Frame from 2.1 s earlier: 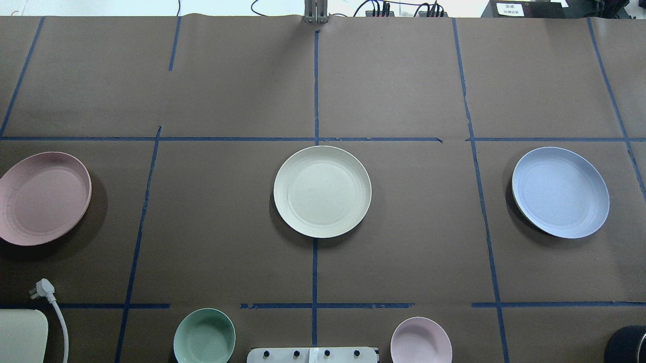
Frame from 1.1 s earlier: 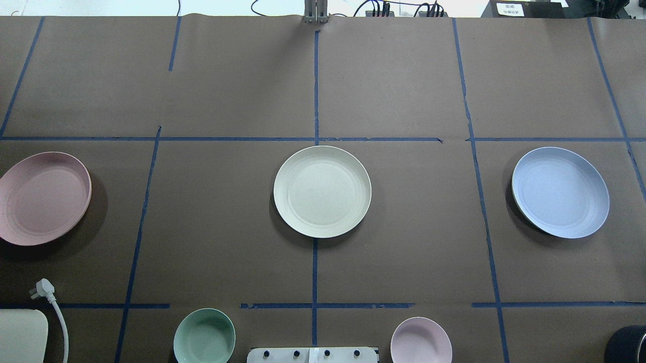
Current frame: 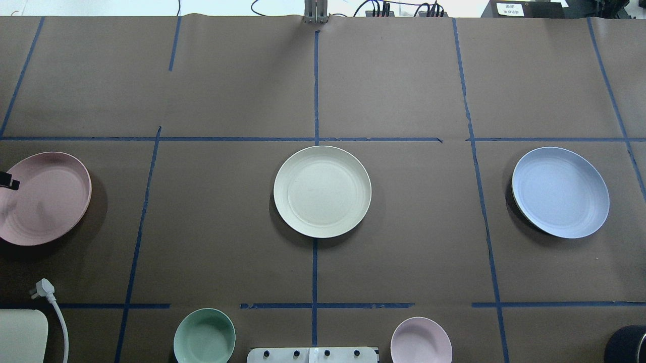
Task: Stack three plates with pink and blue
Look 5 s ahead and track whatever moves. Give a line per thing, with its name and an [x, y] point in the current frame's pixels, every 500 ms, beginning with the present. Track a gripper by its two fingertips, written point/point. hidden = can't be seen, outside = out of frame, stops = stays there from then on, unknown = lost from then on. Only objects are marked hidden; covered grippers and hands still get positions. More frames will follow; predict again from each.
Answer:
pink plate: [43, 199] [44, 199] [54, 198] [114, 175] [218, 151] [296, 171] [315, 183] [322, 189] stops
robot's left gripper: outside/[8, 185] outside/[13, 192] [10, 198]/[12, 198] [50, 171]/[52, 171] [170, 156]/[171, 155] [250, 177]/[251, 176] [274, 195]/[276, 194] [258, 196]/[277, 193] [162, 155]/[195, 155] outside/[30, 123] outside

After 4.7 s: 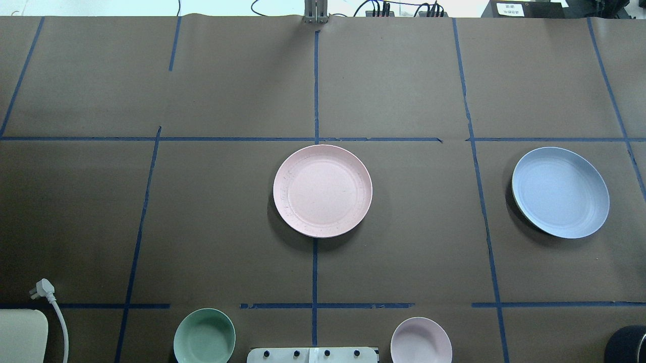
blue plate: [560, 193] [560, 193] [560, 193] [560, 193] [560, 193] [559, 191] [533, 173] [477, 151] [388, 144] [333, 175] [323, 183]
robot's right gripper: outside outside [645, 168]/outside [603, 183]/[634, 184] [590, 191]/[620, 191] [594, 190]/[598, 190] [580, 181]/[582, 181] [526, 145]/[527, 146] [424, 153]/[426, 154] [371, 186]/[373, 187] [366, 192]/[371, 193]

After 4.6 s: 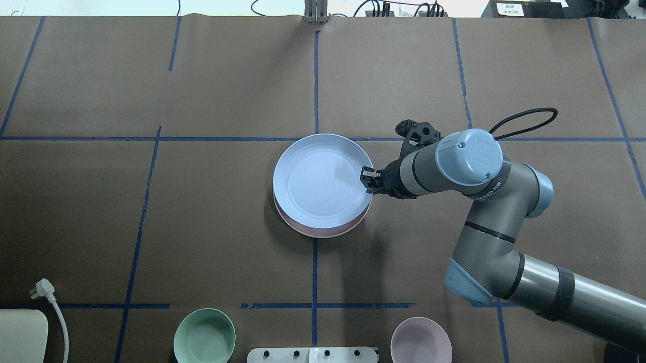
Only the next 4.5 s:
robot's right gripper: [369, 188]/[371, 189] [364, 190]/[374, 193] [404, 145]/[439, 152] [529, 103]/[568, 99] outside outside stops

